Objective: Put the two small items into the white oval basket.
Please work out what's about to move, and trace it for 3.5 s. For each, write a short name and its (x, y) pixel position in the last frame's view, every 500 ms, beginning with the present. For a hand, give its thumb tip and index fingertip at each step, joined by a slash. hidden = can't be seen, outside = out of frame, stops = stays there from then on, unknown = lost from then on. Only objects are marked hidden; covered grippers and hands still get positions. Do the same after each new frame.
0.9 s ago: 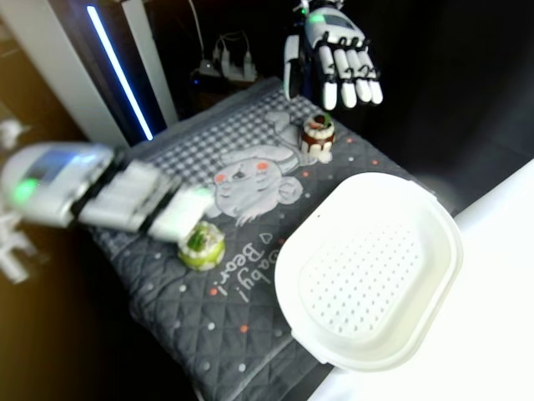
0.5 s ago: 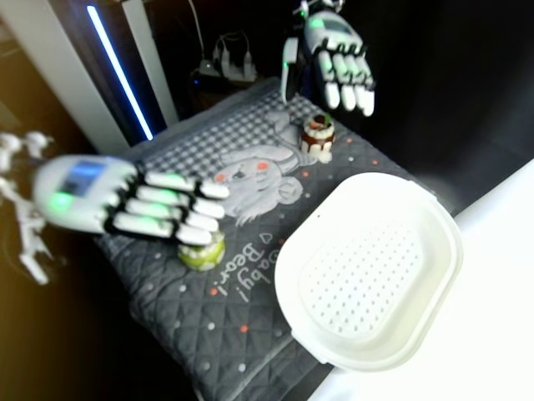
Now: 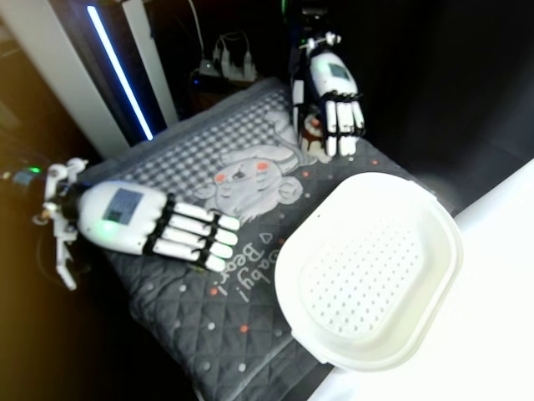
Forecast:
green toy cake: (201, 246) hidden hidden (288, 261) (362, 289) (398, 306) (384, 297) (378, 292)
brown toy cake: (318, 138) (316, 115) (354, 109) (376, 164) (376, 171) (384, 193) (382, 232) (381, 252)
left robot hand: (185, 224)/(239, 223) (186, 220)/(214, 229) (229, 204)/(263, 214) (285, 226)/(327, 233) (298, 213)/(360, 206) (287, 199)/(356, 184) (240, 156)/(318, 148) (217, 134)/(300, 129)
right robot hand: (299, 145)/(330, 155) (300, 134)/(324, 136) (337, 138)/(358, 136) (350, 183)/(402, 186) (340, 180)/(424, 202) (351, 182)/(449, 213) (339, 127)/(440, 149) (333, 100)/(436, 118)

